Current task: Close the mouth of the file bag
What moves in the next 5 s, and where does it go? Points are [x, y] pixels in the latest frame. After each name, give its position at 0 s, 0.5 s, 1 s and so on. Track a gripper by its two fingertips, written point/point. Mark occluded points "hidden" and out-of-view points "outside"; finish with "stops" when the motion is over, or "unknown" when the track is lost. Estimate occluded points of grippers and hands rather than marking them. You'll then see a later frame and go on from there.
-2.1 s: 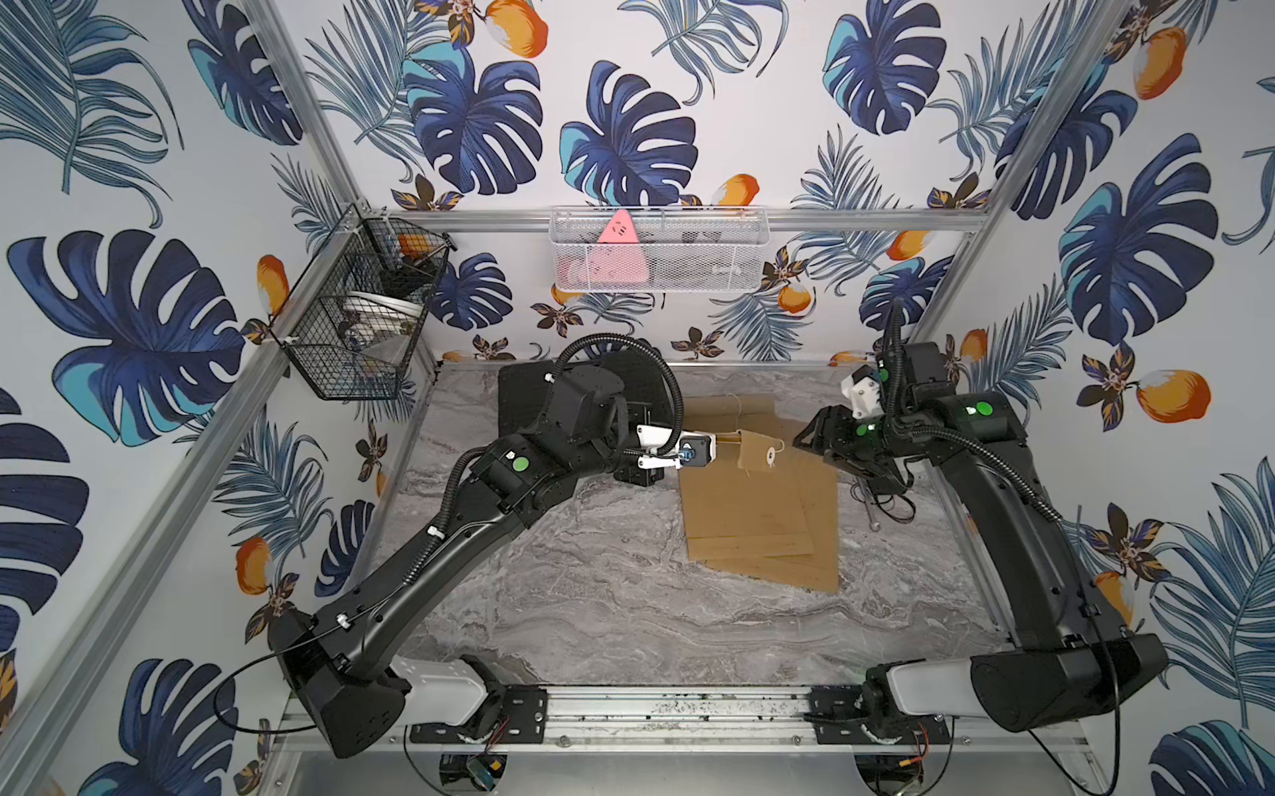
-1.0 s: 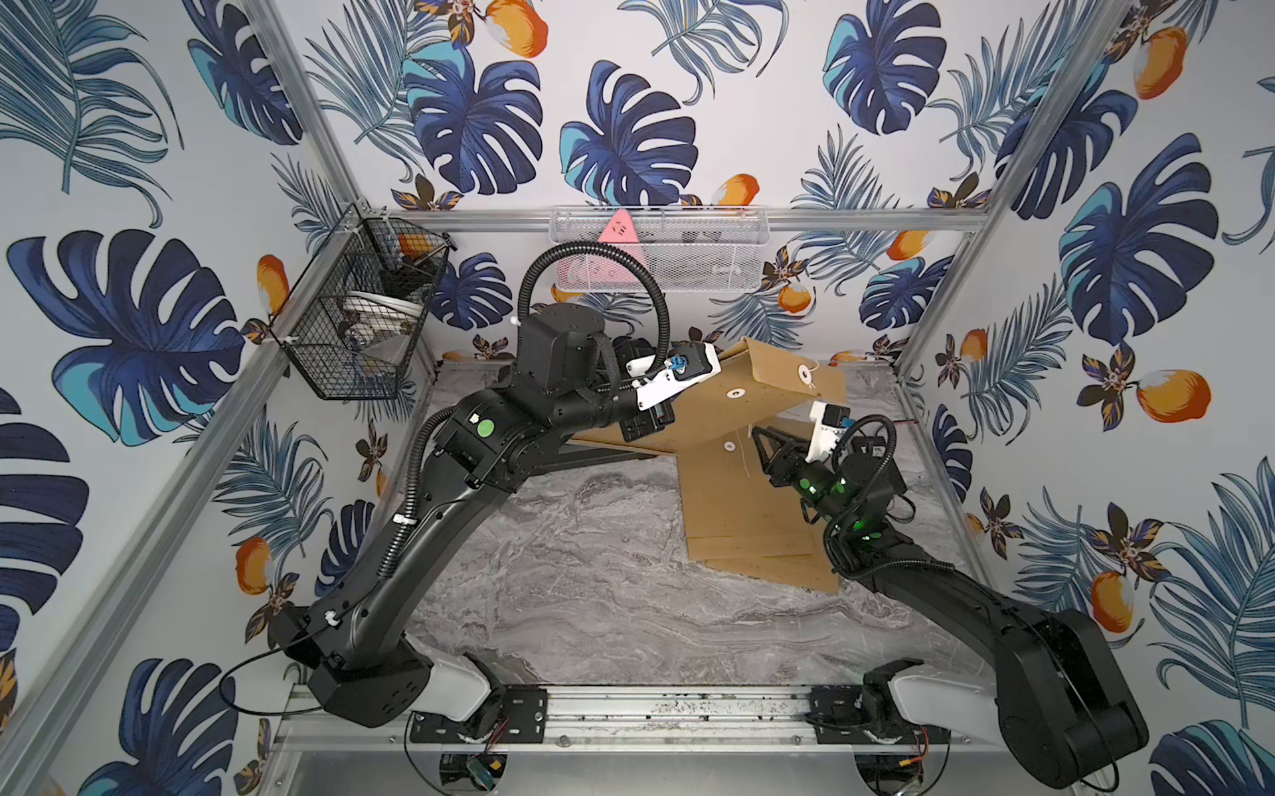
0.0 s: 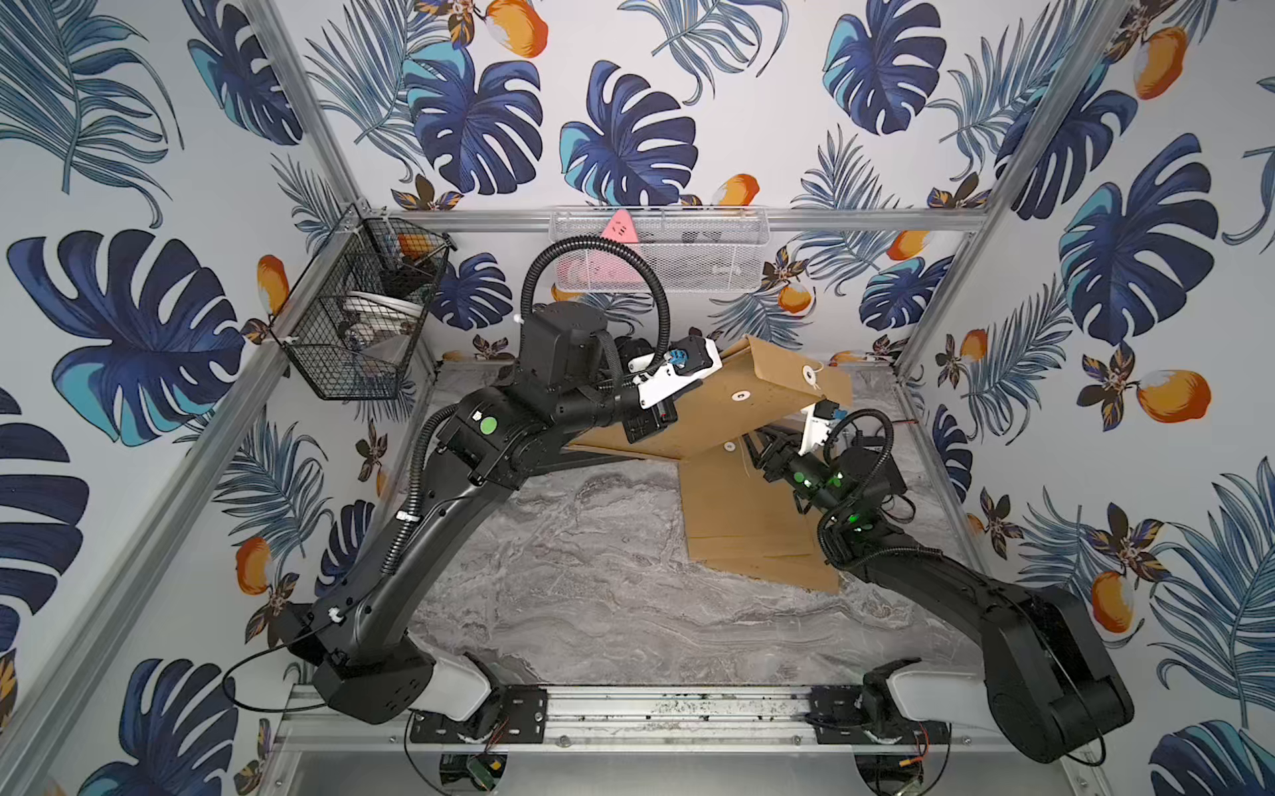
brown paper file bag: [697, 410] [685, 422] [661, 437] [653, 423] [653, 417] [653, 410] [653, 414] [654, 416] stops
robot's left gripper: [698, 379]/[699, 381] [679, 396]/[680, 399] [658, 413]/[659, 415] [645, 412]/[646, 414] [644, 400]/[644, 403] [645, 387]/[645, 390] [651, 394]/[651, 397] [653, 401]/[654, 403] [643, 422]/[644, 424] [656, 402]/[656, 404] [660, 407]/[660, 410]
robot's right gripper: [740, 424]/[753, 422] [768, 393]/[769, 393] [817, 373]/[817, 373] [808, 375]/[813, 376] [811, 427]/[813, 427] [794, 449]/[811, 455] [787, 408]/[803, 411] [796, 405]/[809, 407] [800, 382]/[807, 379] [764, 420]/[770, 418] [771, 409]/[792, 393]

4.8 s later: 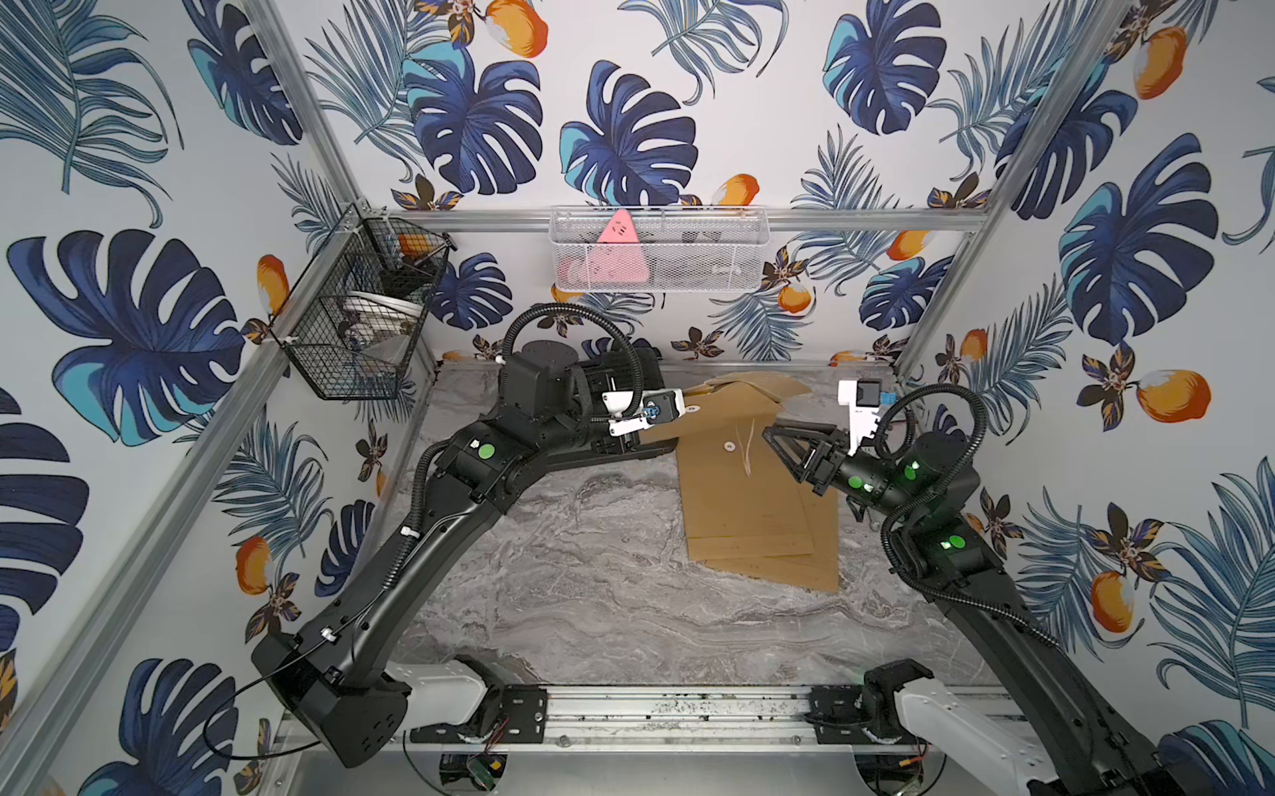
brown paper file bag: [659, 418] [663, 425] [667, 424] [664, 414] [667, 415] [667, 418] [651, 424] [653, 414] [672, 412] [687, 424] [697, 427]
robot's right gripper: [766, 430]/[775, 423] [757, 415]/[775, 398] [727, 423]/[743, 412] [757, 447]/[778, 440] [749, 431]/[775, 428] [761, 405]/[764, 405] [846, 373]/[848, 373] [817, 369]/[819, 369] [683, 456]/[685, 456] [645, 482]/[646, 481] [646, 491]/[648, 490]

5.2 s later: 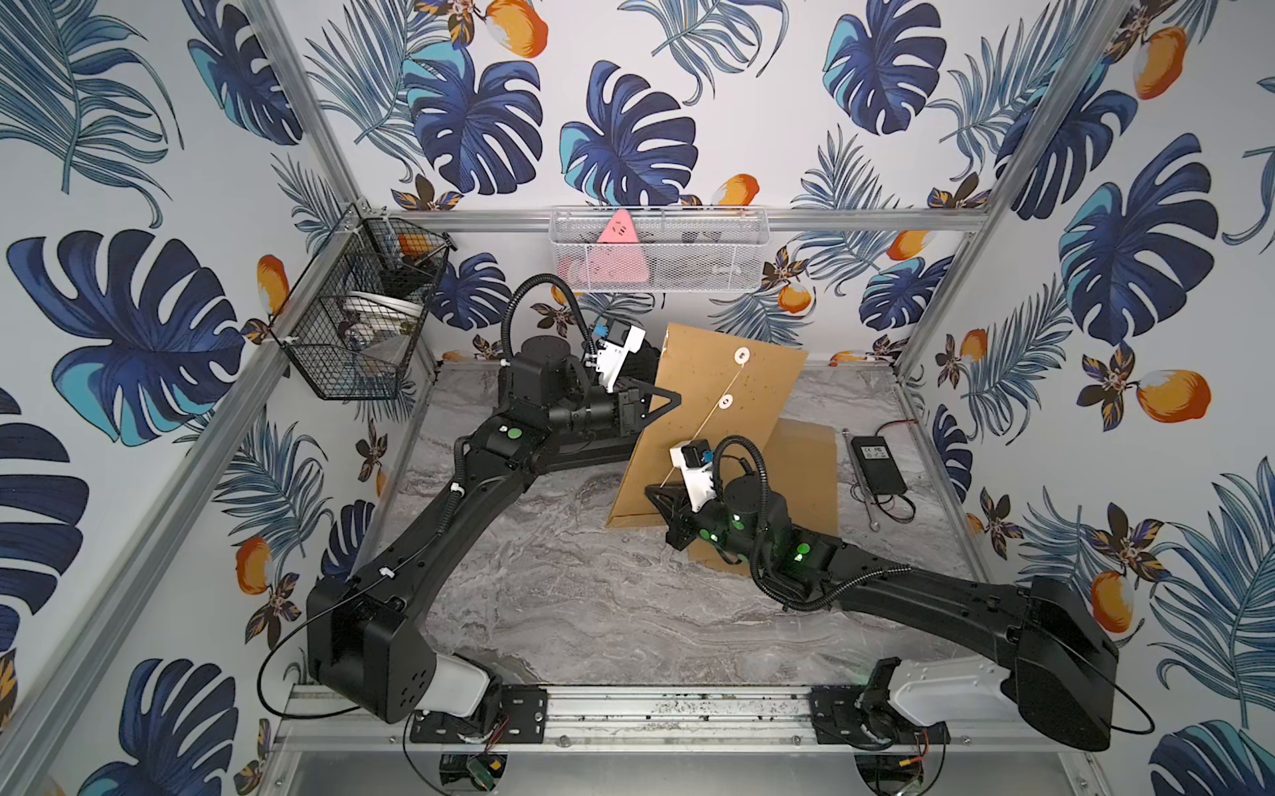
robot's right gripper: [646, 491]/[648, 491] [665, 481]/[666, 480] [700, 462]/[701, 462] [717, 456]/[718, 456] [740, 448]/[742, 448] [736, 452]/[737, 452] [666, 489]/[667, 489] [644, 490]/[645, 489] [668, 479]/[669, 478] [697, 470]/[698, 469] [750, 451]/[751, 451]

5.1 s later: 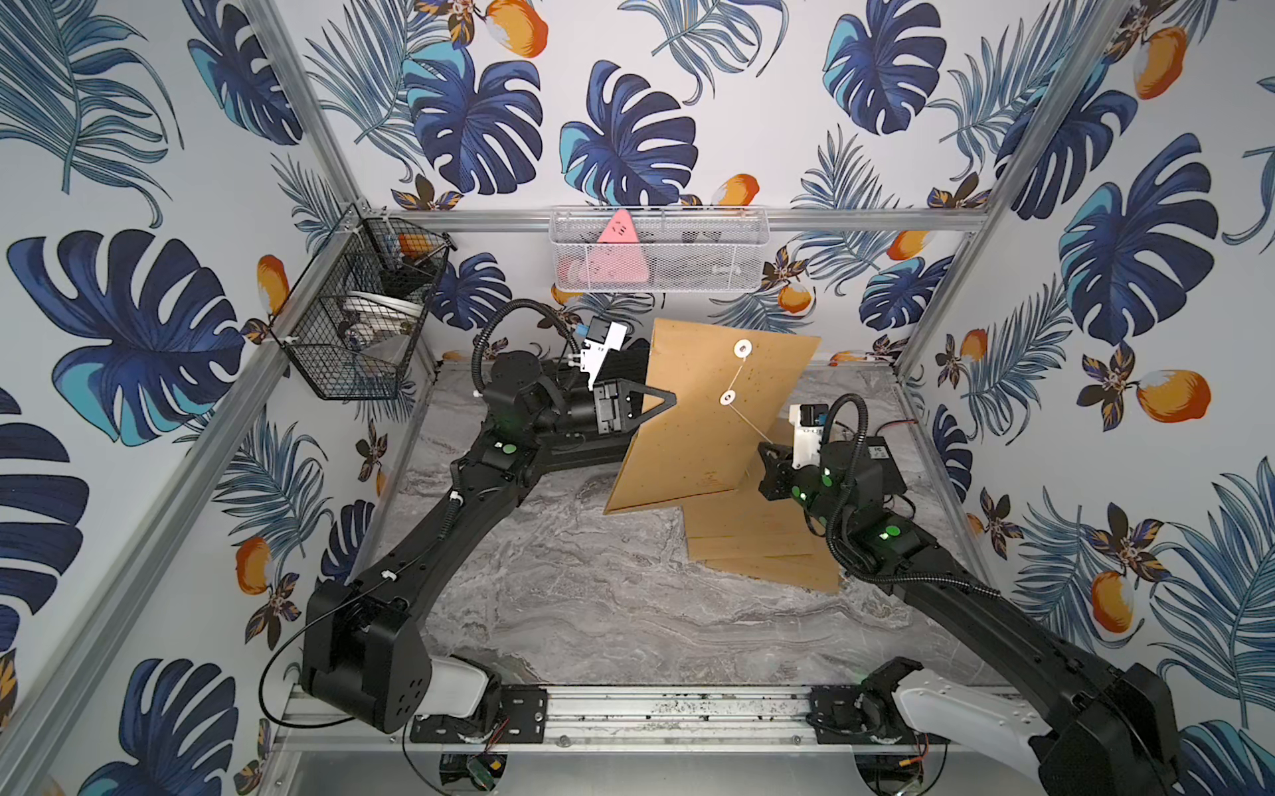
brown paper file bag: [707, 414] [711, 434] [706, 430] [697, 433] [694, 456] [695, 492] [703, 509] [703, 513] [701, 517] [698, 512] [696, 502]
robot's left gripper: [673, 398]/[674, 398] [671, 404]/[671, 404] [666, 402]/[667, 402] [663, 395]/[664, 396] [659, 422]/[660, 422] [671, 455]/[671, 455] [682, 474]/[683, 474] [684, 481]/[684, 481] [682, 480]/[683, 480] [682, 473]/[683, 473] [681, 468]/[682, 468]
robot's right gripper: [762, 445]/[763, 445] [790, 414]/[791, 414] [790, 412]/[791, 412] [765, 439]/[766, 439] [785, 406]/[786, 406] [773, 387]/[774, 387] [761, 401]/[762, 400] [751, 412]/[752, 412] [729, 427]/[730, 427] [717, 458]/[727, 455] [724, 468]/[726, 467]

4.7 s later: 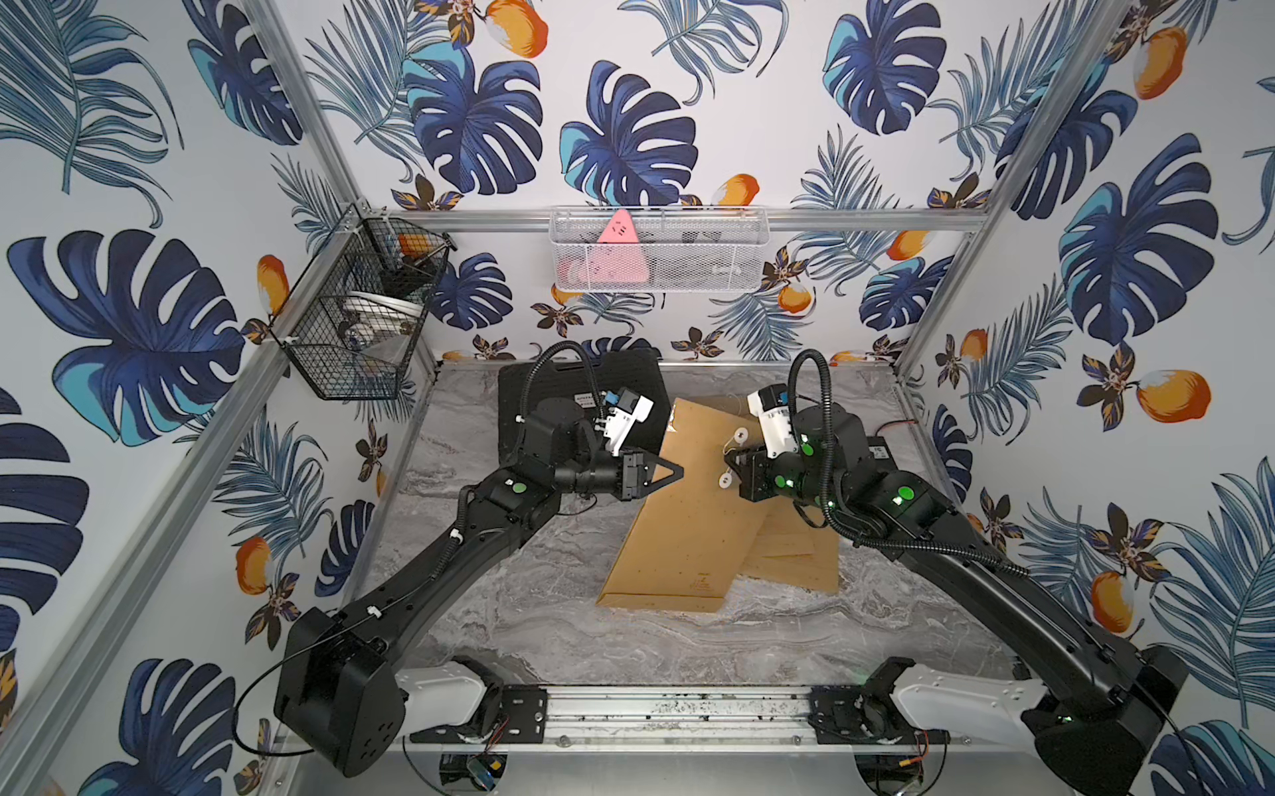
brown paper file bag: [697, 505] [696, 500] [693, 493] [690, 488] [687, 493] [687, 500] [691, 509] [692, 514] [690, 515] [685, 509] [667, 468]
robot's left gripper: [682, 472]/[682, 472] [681, 467]/[682, 468] [678, 463]/[679, 464] [677, 460]/[678, 461] [668, 461]/[669, 462] [670, 470]/[671, 470] [676, 476]/[677, 477] [674, 477]/[675, 478] [672, 478]/[673, 478] [670, 474]/[671, 475] [647, 434]/[648, 434]
robot's right gripper: [725, 457]/[727, 457] [727, 468]/[728, 468] [735, 463]/[736, 464] [741, 453]/[741, 453] [761, 432]/[761, 432] [751, 424]/[752, 424] [720, 438]/[721, 438] [726, 436]/[734, 438] [748, 433]/[762, 436] [743, 431]/[763, 435] [740, 475]/[772, 484]

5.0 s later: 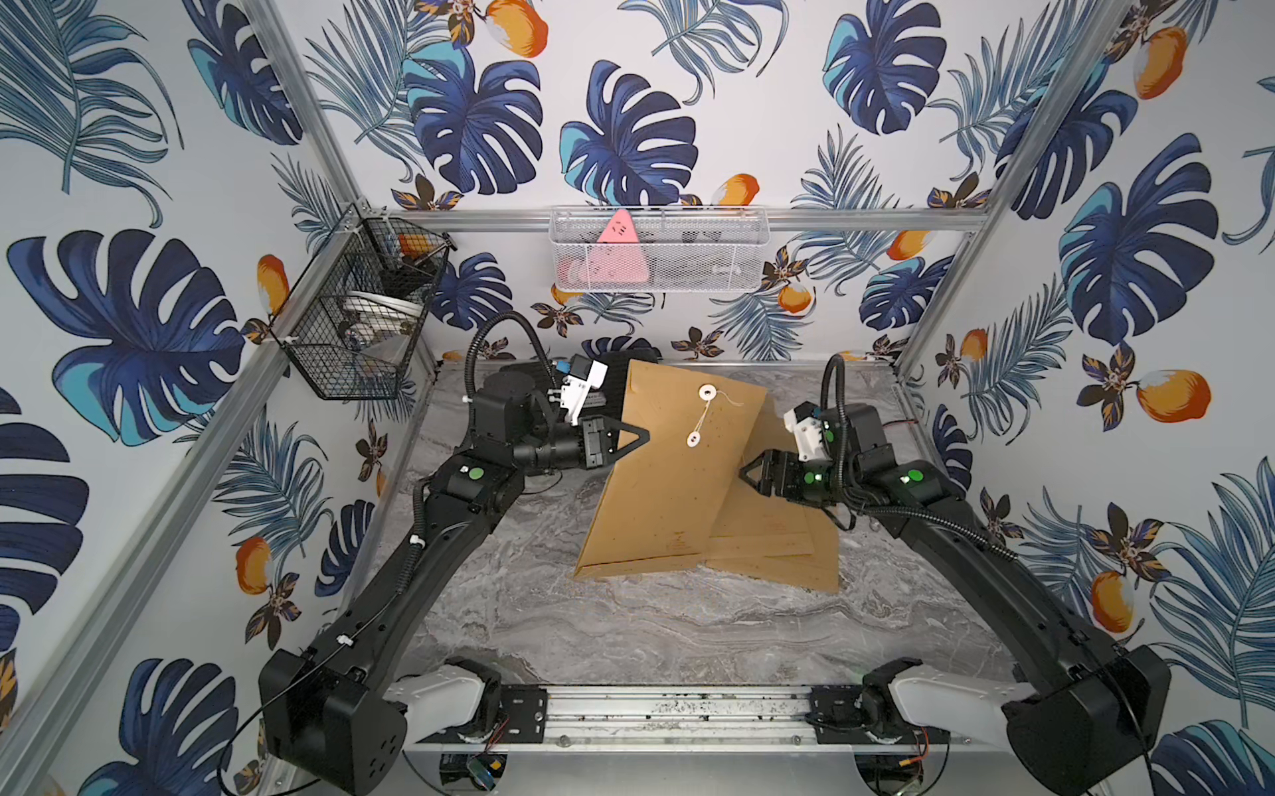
brown paper file bag: [667, 468] [685, 440] [665, 485] [614, 529] [530, 564] [500, 563] stops
robot's left gripper: [647, 434]/[648, 434] [652, 406]/[653, 406] [601, 421]/[612, 417] [493, 426]/[519, 420] [510, 401]/[536, 397] [518, 400]/[545, 396] [603, 454]/[627, 457] [644, 474]/[667, 479] [669, 509]/[695, 513] [681, 516]/[702, 517] [677, 520]/[694, 518]
robot's right gripper: [740, 475]/[772, 484] [719, 468]/[730, 472] [715, 486]/[715, 486] [650, 532]/[651, 533] [575, 568]/[576, 569] [546, 559]/[571, 577] [711, 495]/[741, 510] [731, 530]/[761, 546] [796, 511]/[823, 535] [786, 531]/[809, 552] [770, 512]/[785, 531]

